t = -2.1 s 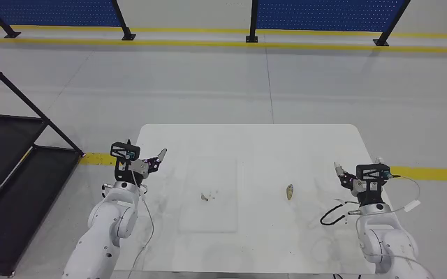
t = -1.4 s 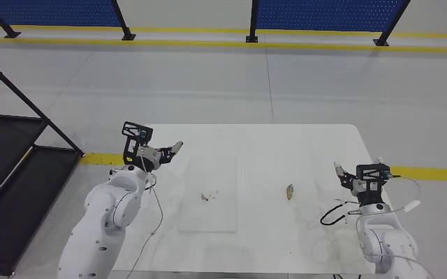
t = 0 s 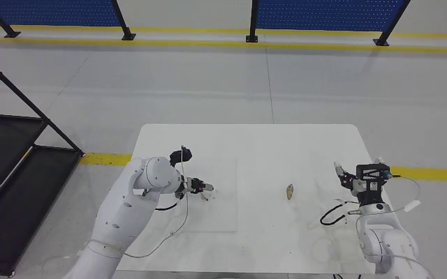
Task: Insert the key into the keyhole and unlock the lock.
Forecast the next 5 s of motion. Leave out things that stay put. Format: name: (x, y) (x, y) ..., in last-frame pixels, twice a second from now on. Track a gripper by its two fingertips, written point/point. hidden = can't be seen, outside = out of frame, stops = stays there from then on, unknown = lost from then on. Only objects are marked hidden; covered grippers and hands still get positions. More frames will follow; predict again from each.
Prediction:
small silver key: (204, 197) (204, 197) (204, 197) hidden hidden (191, 183) (175, 180) (169, 179) stops
robot's left gripper: (181, 191)/(214, 187) (187, 193)/(218, 192) (197, 198)/(211, 197) (202, 197)/(207, 197) (206, 187)/(206, 187) (191, 182)/(191, 182) (168, 177)/(168, 177) stops
robot's right gripper: (332, 163)/(380, 161) (332, 163)/(380, 161) (332, 163)/(380, 161) (332, 163)/(380, 161) (332, 163)/(380, 161) (332, 163)/(380, 161) (332, 163)/(380, 161) (294, 178)/(334, 164) (281, 182)/(316, 168) (279, 186)/(315, 174) (280, 190)/(315, 177)

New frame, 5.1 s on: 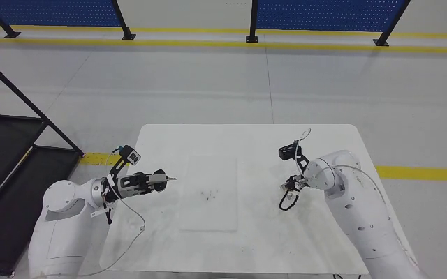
small silver key: (169, 179) (169, 179) (169, 179) (169, 179) (169, 179) (170, 179) (172, 179) (175, 179) (202, 189) (214, 199) (223, 205)
brass padlock: (290, 192) (290, 192) (290, 192) (290, 192) (286, 186) (283, 182) (283, 185) (282, 188) (271, 198) (262, 202) (258, 204)
robot's left gripper: (168, 177)/(168, 177) (168, 177)/(168, 177) (168, 177)/(168, 177) (168, 177)/(168, 177) (168, 177)/(168, 177) (168, 177)/(168, 177) (168, 177)/(168, 177) (169, 177)/(169, 177) (203, 188)/(203, 188) (216, 200)/(216, 200) (218, 203)/(218, 203)
robot's right gripper: (279, 190)/(314, 177) (275, 197)/(309, 185) (283, 199)/(298, 194) (281, 198)/(293, 195) (285, 194)/(286, 194) (277, 182)/(278, 182) (279, 182)/(279, 183) (276, 184)/(276, 185) (264, 197)/(264, 198) (251, 204)/(251, 204) (250, 202)/(250, 202)

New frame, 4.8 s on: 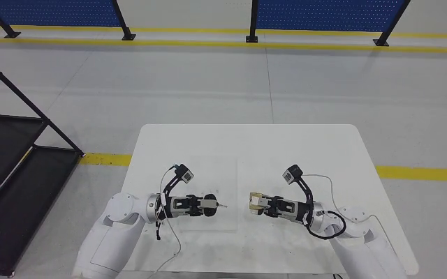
small silver key: (219, 205) (228, 204) (240, 199) (242, 199) (243, 199) (241, 197) (234, 194) (229, 190) (226, 187) (232, 188) (232, 196)
robot's left gripper: (218, 203)/(218, 203) (227, 202)/(227, 202) (239, 197)/(239, 197) (240, 197)/(240, 197) (242, 197)/(242, 197) (238, 194)/(238, 194) (232, 193)/(232, 193) (228, 189)/(229, 189) (228, 187)/(228, 188) (231, 187)/(231, 188) (232, 201)/(232, 201)

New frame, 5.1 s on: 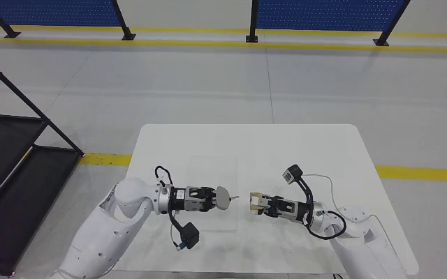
small silver key: (231, 198) (231, 204) (231, 209) (233, 205) (236, 202) (237, 201) (237, 200) (234, 202) (230, 211) (232, 213) (235, 212)
robot's left gripper: (231, 201)/(231, 201) (233, 205)/(233, 205) (229, 208)/(229, 208) (232, 203)/(232, 203) (236, 203)/(236, 203) (236, 203)/(236, 203) (237, 204)/(237, 204) (234, 206)/(234, 206) (229, 214)/(229, 214) (231, 218)/(231, 218) (234, 217)/(234, 217)
robot's right gripper: (250, 202)/(250, 202) (250, 202)/(250, 202) (250, 202)/(250, 202) (250, 202)/(250, 202) (246, 200)/(246, 201) (244, 200)/(244, 201) (244, 201)/(244, 201) (246, 201)/(246, 201) (249, 206)/(249, 206) (247, 213)/(247, 213) (245, 215)/(245, 215)

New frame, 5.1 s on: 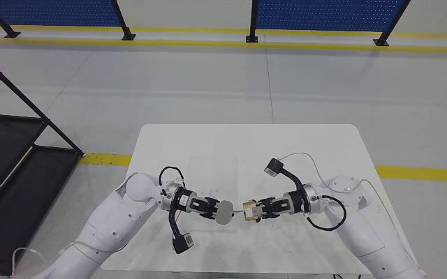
small silver key: (235, 212) (235, 213) (235, 213) (234, 217) (233, 222) (233, 225) (234, 226) stops
brass padlock: (252, 210) (252, 211) (252, 212) (253, 216) (253, 221) (252, 223) (253, 225) stops
robot's left gripper: (234, 216)/(234, 216) (235, 216)/(235, 216) (235, 216)/(235, 216) (233, 220)/(233, 220) (231, 228)/(231, 228) (231, 230)/(231, 230) (232, 230)/(232, 230) stops
robot's right gripper: (245, 215)/(245, 215) (244, 215)/(244, 215) (244, 216)/(243, 216) (246, 222)/(245, 222) (246, 227)/(246, 227) (246, 229)/(246, 229) (246, 232)/(246, 232) stops

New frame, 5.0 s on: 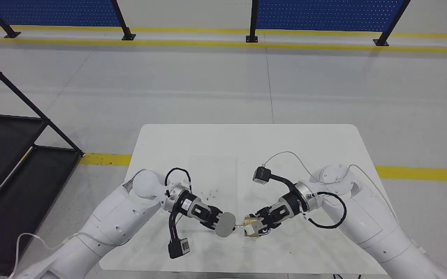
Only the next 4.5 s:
small silver key: (237, 226) (237, 226) (238, 225) (240, 224) (242, 224) (243, 224) (243, 224) (242, 221) (241, 209) (241, 198)
brass padlock: (254, 227) (254, 227) (254, 227) (255, 227) (255, 227) (255, 227) (255, 227) (254, 224) (253, 212) (252, 202)
robot's left gripper: (235, 230)/(235, 230) (235, 230)/(236, 230) (236, 229)/(236, 229) (238, 227)/(239, 227) (241, 227)/(241, 227) (241, 227)/(242, 226) (223, 210)/(231, 211) (205, 199)/(218, 210) (204, 203)/(217, 213) (204, 203)/(217, 213)
robot's right gripper: (246, 233)/(246, 233) (246, 233)/(246, 233) (246, 233)/(246, 233) (246, 233)/(246, 233) (246, 233)/(246, 233) (246, 233)/(246, 233) (246, 233)/(246, 233) (246, 233)/(246, 233) (245, 216)/(245, 216) (243, 206)/(243, 206)

